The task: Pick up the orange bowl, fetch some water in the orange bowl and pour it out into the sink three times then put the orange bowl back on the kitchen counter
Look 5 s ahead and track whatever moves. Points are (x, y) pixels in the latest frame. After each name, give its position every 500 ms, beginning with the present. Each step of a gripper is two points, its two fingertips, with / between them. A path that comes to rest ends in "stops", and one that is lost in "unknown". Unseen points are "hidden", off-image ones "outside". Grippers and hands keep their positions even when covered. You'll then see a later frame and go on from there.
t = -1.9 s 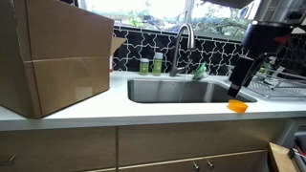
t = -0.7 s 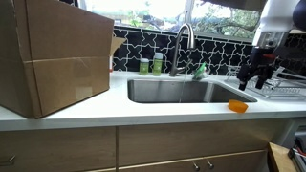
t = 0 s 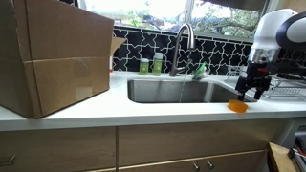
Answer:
orange bowl: (238, 106) (238, 106) (239, 105) (238, 85) (239, 74) (227, 68) (212, 68) (197, 67) (194, 66) stops
gripper: (256, 99)/(241, 101) (251, 106)/(242, 107) (245, 106)/(244, 106) (242, 88)/(242, 88) (245, 75)/(244, 75) (233, 69)/(233, 69) (214, 71)/(213, 71) (203, 69)/(202, 69) (200, 69)/(199, 69) stops

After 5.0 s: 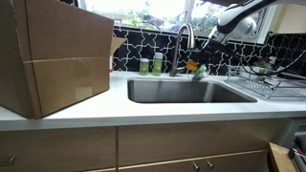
orange bowl: (193, 65) (195, 66) (199, 61) (199, 58) (198, 55) (201, 58) (201, 65) (200, 72) (197, 70) (193, 69) (190, 68)
gripper: (198, 69)/(197, 68) (200, 68)/(200, 68) (205, 63)/(204, 63) (204, 53)/(203, 53) (204, 54)/(203, 54) (207, 57)/(206, 57) (208, 66)/(207, 66) (207, 73)/(206, 73) (202, 73)/(202, 73) (199, 71)/(198, 71) (195, 71)/(195, 71)

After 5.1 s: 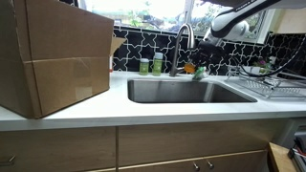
orange bowl: (190, 68) (192, 69) (199, 64) (204, 60) (207, 57) (207, 59) (207, 63) (204, 66) (197, 66) (192, 64) (193, 64)
gripper: (195, 71)/(195, 71) (197, 71)/(196, 71) (209, 67)/(208, 67) (210, 56)/(209, 56) (213, 53)/(212, 54) (215, 55)/(215, 55) (216, 61)/(215, 61) (211, 68)/(211, 68) (203, 68)/(202, 68) (198, 67)/(197, 66) (197, 67)/(197, 67)

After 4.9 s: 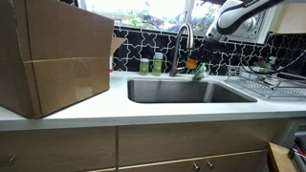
orange bowl: (192, 64) (198, 65) (205, 60) (210, 56) (212, 57) (213, 60) (215, 67) (220, 76) (223, 84) (225, 92) (225, 96)
gripper: (197, 67)/(197, 66) (203, 68)/(202, 67) (214, 60)/(213, 60) (215, 54)/(215, 54) (217, 55)/(216, 55) (218, 57)/(217, 57) (220, 66)/(220, 66) (228, 76)/(227, 77) (230, 87)/(230, 87) (231, 91)/(231, 92) (230, 92)/(229, 92)

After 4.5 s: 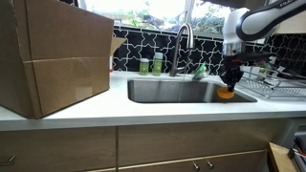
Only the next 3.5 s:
orange bowl: (226, 93) (225, 96) (225, 99) (225, 102) (227, 101) (225, 102) stops
gripper: (231, 91)/(231, 92) (230, 92)/(229, 93) (231, 98)/(230, 99) (231, 101)/(229, 101) (234, 99)/(224, 101) (235, 98)/(223, 101) (240, 84)/(227, 86) (244, 63)/(227, 60)

